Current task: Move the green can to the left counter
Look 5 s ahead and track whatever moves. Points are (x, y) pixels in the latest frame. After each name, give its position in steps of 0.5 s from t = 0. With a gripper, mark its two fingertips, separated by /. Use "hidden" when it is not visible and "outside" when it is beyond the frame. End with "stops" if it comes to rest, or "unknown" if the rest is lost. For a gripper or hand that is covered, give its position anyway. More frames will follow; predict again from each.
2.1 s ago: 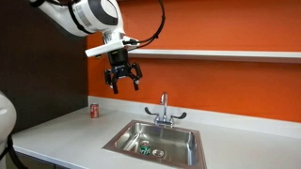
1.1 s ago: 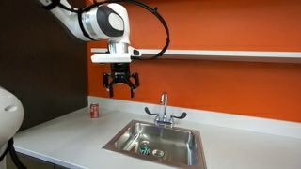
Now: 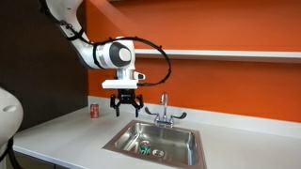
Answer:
gripper: (137, 117)/(119, 116) (142, 126)/(125, 126) (146, 133)/(130, 133) (150, 139)/(134, 139) (154, 142)/(138, 142) (154, 144)/(139, 144) (154, 147)/(138, 146) (153, 148)/(138, 147) (151, 149)/(139, 149) stops

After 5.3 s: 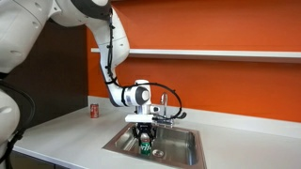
green soda can: (145, 147) (141, 137) (137, 128) (130, 121) (113, 122) (100, 124) (95, 127) (94, 129) (93, 130) stops
gripper: (151, 146)/(141, 146) (151, 134)/(141, 134) (149, 121)/(139, 122) (135, 115)/(124, 117) (117, 116)/(107, 118) (106, 119)/(94, 121) (102, 122)/(90, 123) (101, 123)/(89, 125) stops

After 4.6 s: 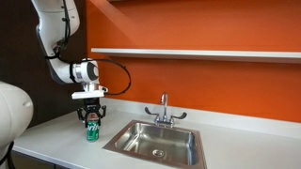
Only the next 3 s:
gripper: (100, 125)/(88, 127) (100, 125)/(88, 127) (102, 124)/(85, 126) (103, 120)/(85, 122) (103, 113)/(86, 116) (109, 109)/(92, 112) (122, 106)/(106, 108)

